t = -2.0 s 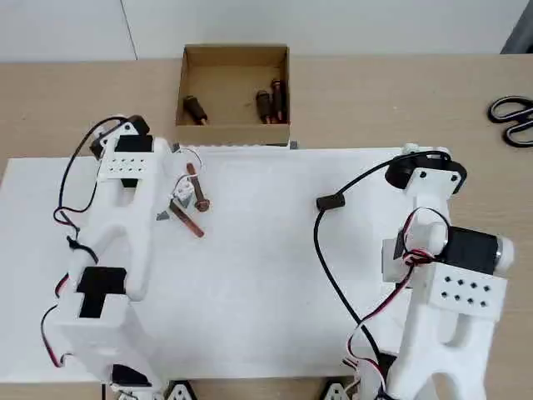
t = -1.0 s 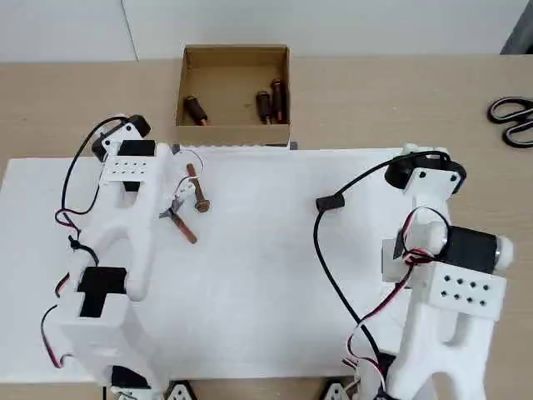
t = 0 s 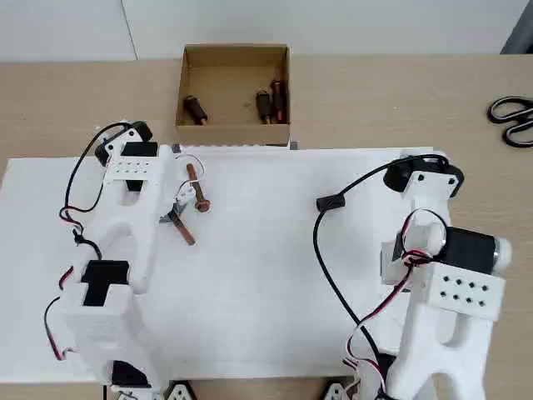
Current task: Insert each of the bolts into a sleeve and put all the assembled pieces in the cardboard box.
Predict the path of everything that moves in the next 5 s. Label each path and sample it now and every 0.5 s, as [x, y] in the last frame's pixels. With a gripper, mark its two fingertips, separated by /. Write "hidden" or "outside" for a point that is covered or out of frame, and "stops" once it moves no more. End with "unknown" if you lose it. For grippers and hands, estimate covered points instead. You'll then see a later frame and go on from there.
copper-colored bolt: [178, 224] [183, 208] [173, 209] [163, 233] [149, 235] [147, 224] [177, 221] [207, 231] [220, 238] [232, 239] [231, 254]
black sleeve: hidden hidden [400, 252] hidden hidden hidden [271, 256] [249, 267] stops
left gripper: [168, 220]/[178, 213] [173, 198]/[185, 193] [163, 199]/[176, 196] [151, 224]/[167, 223] [131, 225]/[148, 220] [126, 214]/[144, 207] [158, 212]/[176, 205] [189, 220]/[207, 213] [204, 226]/[222, 222] [217, 227]/[236, 223] [213, 242]/[233, 240]
right gripper: [395, 287]/[411, 289] [408, 276]/[426, 277] [395, 258]/[415, 258] [369, 259]/[389, 256] [343, 271]/[362, 264] [314, 265]/[331, 255] [264, 261]/[280, 249] [242, 272]/[257, 256] [239, 273]/[254, 258] stops

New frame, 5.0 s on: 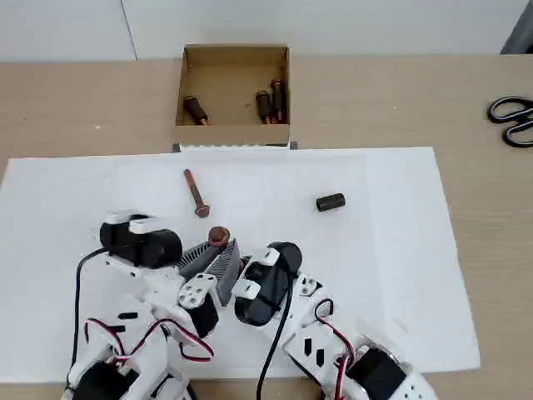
copper-colored bolt: [231, 254] [233, 266] [237, 268] [239, 266] [235, 262] [237, 265] [247, 274] [247, 274] [292, 246] hidden hidden
black sleeve: [246, 270] [245, 272] hidden hidden hidden [244, 268] [245, 270] [245, 270] [291, 242] hidden hidden
left gripper: [213, 242]/[233, 240] [216, 253]/[238, 252] [222, 258]/[246, 253] [217, 244]/[251, 250] [213, 239]/[239, 246] [216, 244]/[238, 250] [222, 252]/[249, 262] [202, 241]/[214, 245] [161, 242]/[170, 246] [150, 246]/[159, 248] [150, 247]/[158, 249]
right gripper: [238, 274]/[252, 258] [236, 276]/[252, 260] [236, 274]/[251, 258] [238, 272]/[253, 256] [237, 271]/[252, 254] [236, 271]/[251, 253] [236, 271]/[252, 253] [236, 271]/[252, 253] [281, 243]/[299, 231] [287, 186]/[305, 176] [268, 120]/[285, 112]

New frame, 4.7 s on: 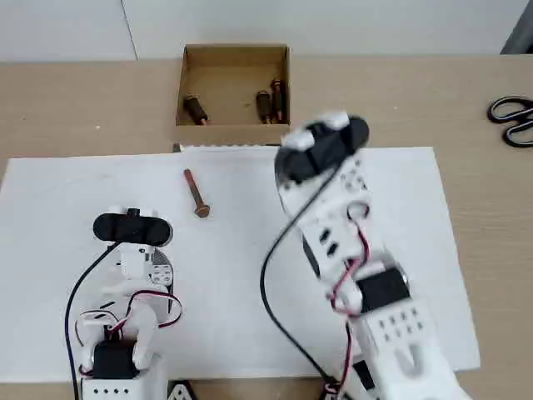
right gripper: [285, 161]/[302, 152] [257, 93]/[274, 86] [253, 91]/[275, 77] [253, 93]/[278, 76] [260, 100]/[286, 86] [283, 141]/[313, 125] [308, 180]/[348, 169] [313, 183]/[366, 184] [312, 183]/[362, 192] [314, 186]/[356, 200] [316, 190]/[354, 206]

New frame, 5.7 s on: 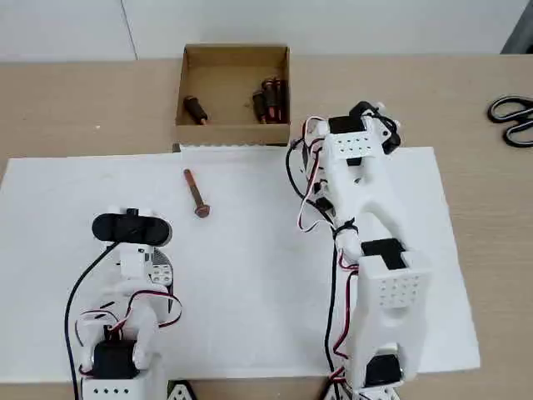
black sleeve: [329, 202] [332, 205] [334, 207] [341, 218] [349, 232] [357, 246] [361, 260] [376, 270] [384, 274] stops
left gripper: [150, 247]/[158, 249] [150, 247]/[158, 249] [150, 247]/[158, 249] [140, 238]/[148, 240] [127, 226]/[136, 228] [114, 215]/[124, 216] [117, 202]/[125, 204] [134, 192]/[138, 198] [162, 187]/[164, 194] [178, 188]/[180, 196] [191, 169]/[192, 177]
right gripper: [318, 194]/[351, 213] [322, 197]/[347, 215] [326, 200]/[344, 217] [333, 212]/[349, 228] [339, 225]/[357, 240] [346, 239]/[364, 253] [349, 252]/[368, 268] [365, 262]/[383, 279] [375, 265]/[391, 283] stops

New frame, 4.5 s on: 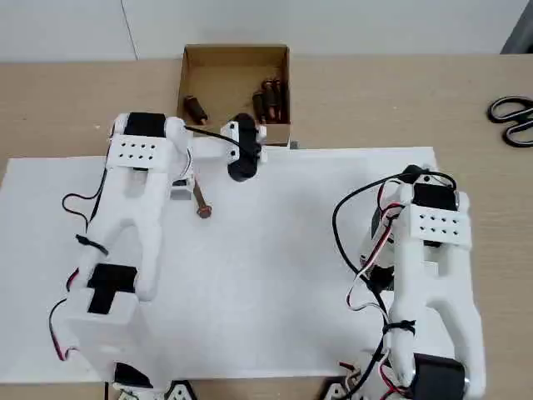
copper-colored bolt: [198, 195] [198, 195] [198, 195] [198, 195] [198, 195] [198, 195] [198, 195] [198, 195] [195, 184] [175, 183] [159, 214]
left gripper: [178, 188]/[180, 196] [191, 169]/[192, 177] [193, 184]/[198, 186] [195, 197]/[203, 194] [196, 197]/[204, 194] [195, 190]/[210, 187] [189, 195]/[222, 190] [189, 206]/[210, 202] [193, 194]/[205, 189] [178, 194]/[186, 184] [165, 222]/[171, 211]

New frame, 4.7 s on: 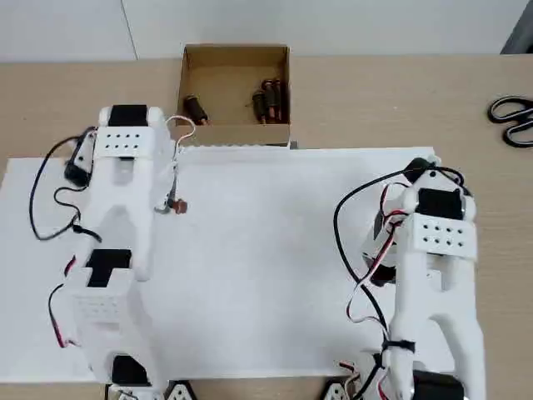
copper-colored bolt: [161, 200] [157, 223] stops
black sleeve: [384, 274] [386, 269] [386, 269] hidden [391, 255] [385, 255] [379, 250] [373, 243] [356, 244] stops
left gripper: [166, 211]/[172, 198] [165, 230]/[170, 219] [162, 231]/[168, 219] [160, 229]/[192, 192] [148, 198]/[199, 177] [136, 199]/[180, 230] [140, 199]/[166, 242] [147, 198]/[153, 244] [164, 205]/[165, 248] [170, 215]/[171, 241] [172, 220]/[172, 238]
right gripper: [376, 266]/[392, 282] [377, 262]/[395, 276] [377, 262]/[395, 276] [379, 248]/[398, 258] [372, 246]/[402, 254] [367, 247]/[396, 252] [363, 242]/[390, 246] [359, 235]/[385, 238] [341, 238]/[368, 238] stops

